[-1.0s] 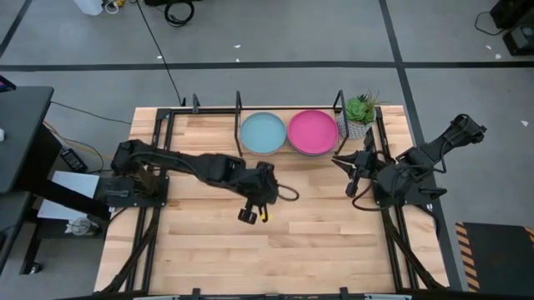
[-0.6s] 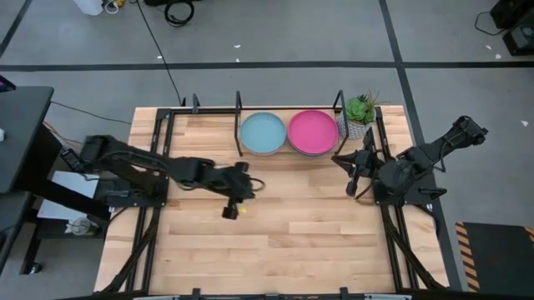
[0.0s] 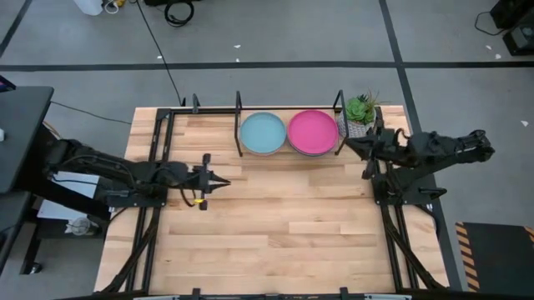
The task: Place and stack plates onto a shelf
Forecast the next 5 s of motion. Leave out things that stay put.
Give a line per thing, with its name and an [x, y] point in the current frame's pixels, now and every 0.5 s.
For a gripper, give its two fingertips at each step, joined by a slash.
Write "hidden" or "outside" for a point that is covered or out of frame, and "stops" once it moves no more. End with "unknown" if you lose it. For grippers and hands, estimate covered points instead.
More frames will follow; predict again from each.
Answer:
robot's left gripper: [231, 183]/[231, 184] [220, 178]/[220, 178] stops
robot's right gripper: [343, 140]/[343, 140] [332, 154]/[332, 154] [330, 151]/[330, 151] stops

